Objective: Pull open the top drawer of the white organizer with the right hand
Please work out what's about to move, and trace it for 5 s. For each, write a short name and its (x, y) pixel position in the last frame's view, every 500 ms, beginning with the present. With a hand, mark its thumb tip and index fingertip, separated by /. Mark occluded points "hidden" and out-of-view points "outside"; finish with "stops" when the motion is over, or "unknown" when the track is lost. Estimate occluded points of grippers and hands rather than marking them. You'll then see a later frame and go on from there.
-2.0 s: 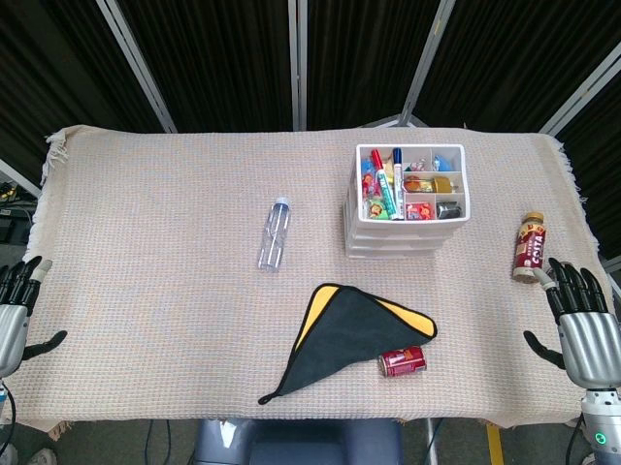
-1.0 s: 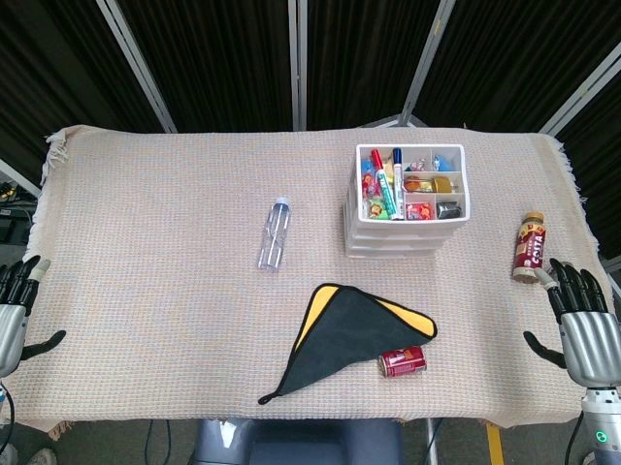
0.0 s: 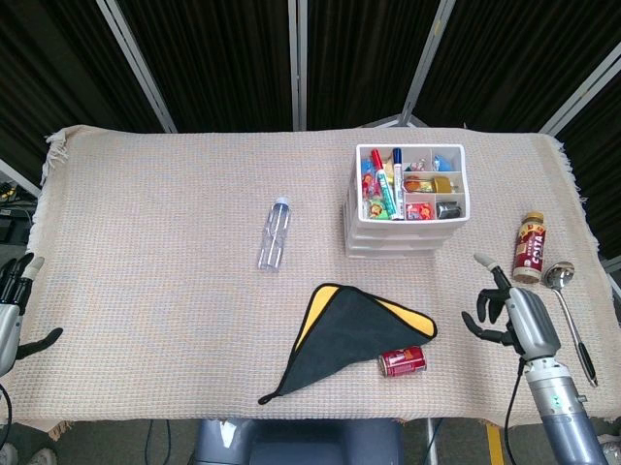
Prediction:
right robot hand: (463, 313)/(475, 256) (422, 302)/(434, 252) (404, 299)/(414, 251) (397, 289)/(407, 247) (391, 282)/(401, 243) (383, 276)/(392, 238) (378, 270)/(385, 236) (377, 265)/(381, 235) (377, 262)/(382, 234) (385, 264)/(391, 236) (380, 263)/(388, 236)

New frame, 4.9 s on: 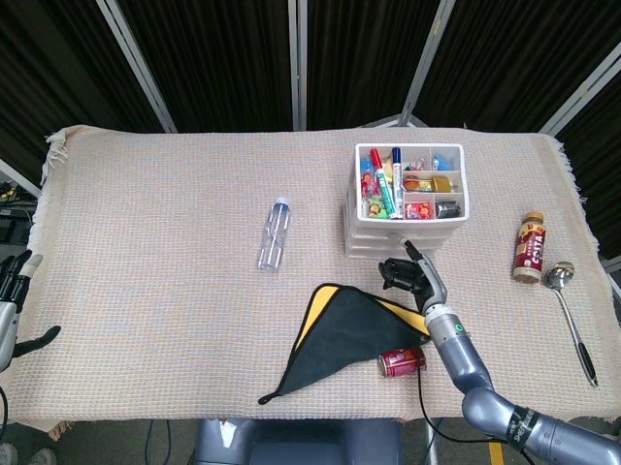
translucent organizer drawer: (406, 200) (401, 205) (399, 210) (397, 218) (396, 222) (397, 221) (397, 220) (397, 220) (397, 222) (396, 229) (394, 237)
white pom-pom keychain: hidden hidden hidden (400, 236) (400, 237) (401, 236) (401, 235) (401, 235) (401, 238) (399, 243) (397, 251)
right robot hand: (380, 264)/(389, 235) (376, 263)/(384, 240) (374, 272)/(382, 246) (374, 281)/(380, 254) (375, 291)/(383, 256) (380, 300)/(389, 257) (400, 289)/(409, 248) (410, 283)/(416, 246) (409, 285)/(418, 254) (406, 292)/(416, 262) (404, 300)/(413, 272)

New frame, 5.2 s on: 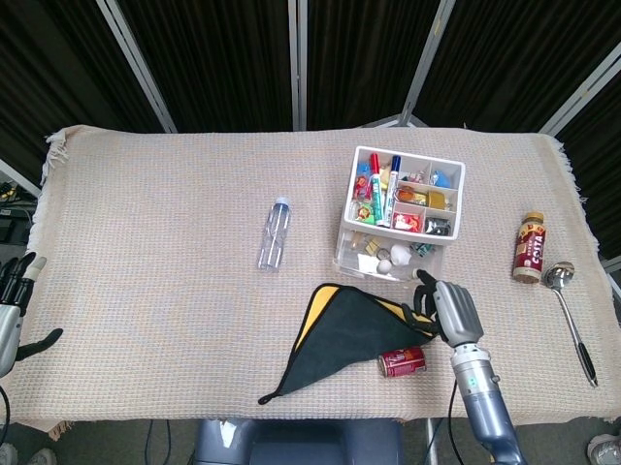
translucent organizer drawer: (393, 241) (391, 253) stops
white pom-pom keychain: (396, 255) (395, 264) (395, 270) stops
right robot hand: (404, 304)/(412, 276) (406, 319)/(412, 287) (408, 330)/(413, 293) (410, 337)/(412, 288) (412, 345)/(408, 280) (413, 319)/(417, 265) (419, 294)/(422, 248) (419, 287)/(415, 247) (410, 288)/(403, 247) (403, 289)/(392, 249) (402, 290)/(388, 250)

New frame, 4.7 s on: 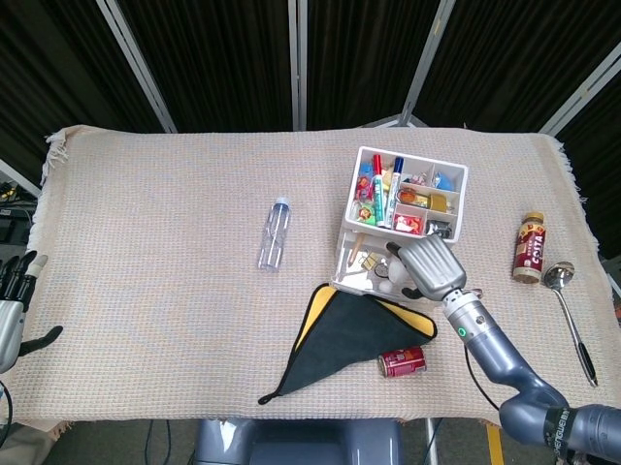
white pom-pom keychain: (394, 271) (394, 271) (394, 271) (394, 271) (396, 269) (398, 271) (409, 275) (457, 260) (497, 272) (499, 288) (478, 307)
right robot hand: (403, 290)/(390, 249) (402, 291)/(387, 250) (398, 290)/(386, 252) (394, 286)/(386, 253) (393, 280)/(388, 255) (392, 280)/(388, 258) (404, 282)/(400, 260) (452, 269)/(453, 251) (492, 281)/(494, 264) (495, 298)/(497, 278) (495, 308)/(496, 281)

